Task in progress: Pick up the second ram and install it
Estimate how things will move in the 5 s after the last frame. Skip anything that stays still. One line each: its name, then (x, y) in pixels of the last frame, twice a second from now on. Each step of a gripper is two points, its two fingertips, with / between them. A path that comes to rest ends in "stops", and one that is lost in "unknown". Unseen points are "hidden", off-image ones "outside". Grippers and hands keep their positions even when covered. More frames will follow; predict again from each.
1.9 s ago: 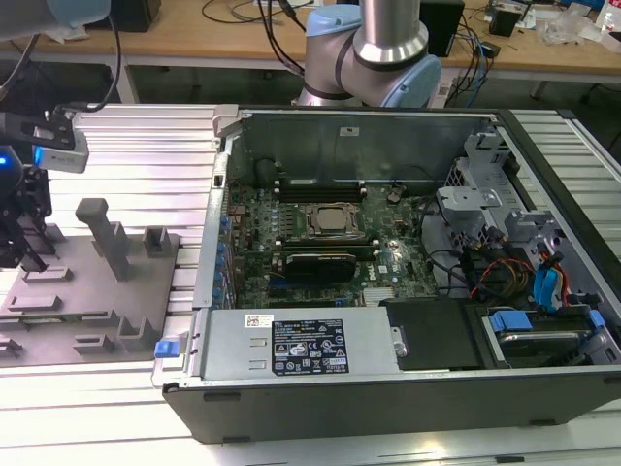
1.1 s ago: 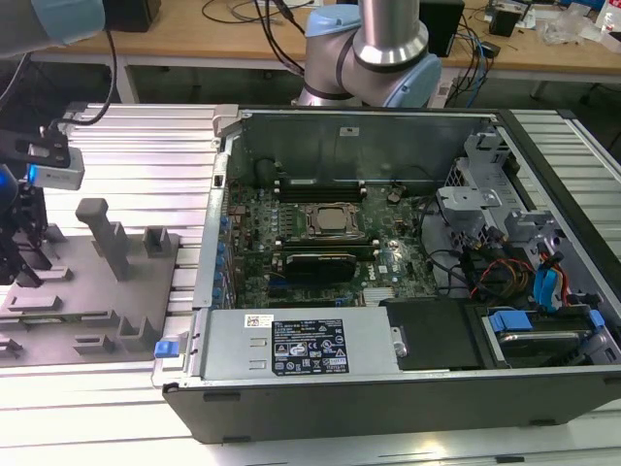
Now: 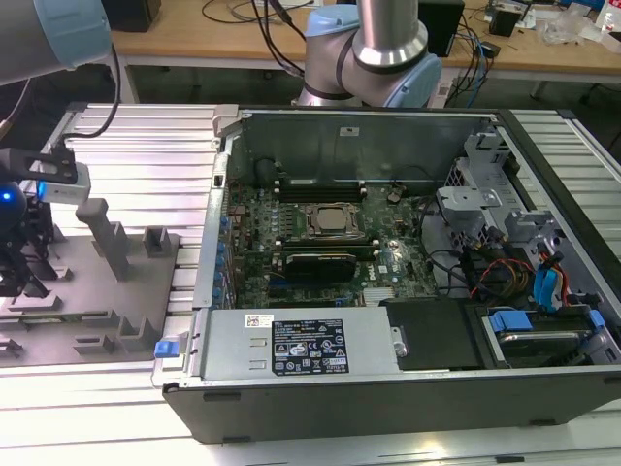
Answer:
gripper: (40, 286)/(32, 300) (42, 288)/(34, 302) (44, 290)/(36, 305) (46, 292)/(37, 307) (47, 294)/(39, 309) (49, 296)/(41, 311) (49, 299)/(41, 314) (47, 305)/(40, 320) (45, 312)/(39, 327) (47, 318)/(41, 333) (48, 319)/(43, 333)

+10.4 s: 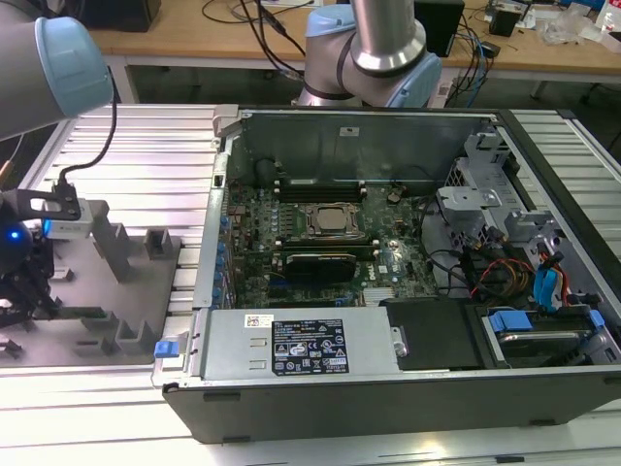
green RAM stick: (49, 314) (47, 309) (44, 305) (41, 301) (39, 297) (35, 291) (31, 285) (27, 279) (23, 273) (18, 266) (14, 260)
gripper: (41, 319)/(40, 322) (39, 316)/(37, 319) (35, 311)/(34, 314) (31, 305)/(29, 308) (27, 301)/(26, 304) (24, 296)/(22, 299) (20, 292)/(19, 295) (16, 287)/(15, 289) (10, 279)/(9, 282) (6, 273)/(4, 276) (1, 267)/outside

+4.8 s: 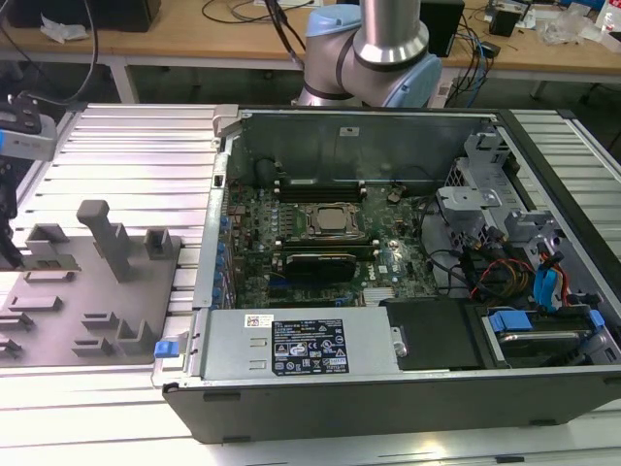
green RAM stick: (16, 263) (11, 256) (7, 249) (3, 241) (0, 232) (0, 225) (0, 215) (0, 198) (0, 185) (0, 176) (0, 172)
gripper: (3, 270)/(1, 273) outside outside outside outside outside outside outside outside outside outside

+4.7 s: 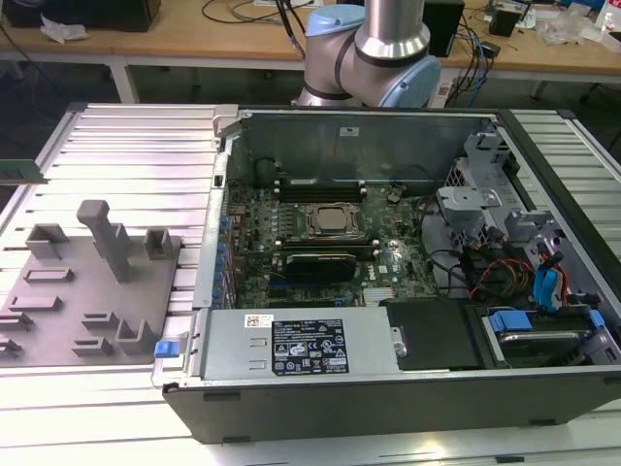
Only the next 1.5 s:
green RAM stick: (0, 172) (0, 172) (3, 172) (20, 172)

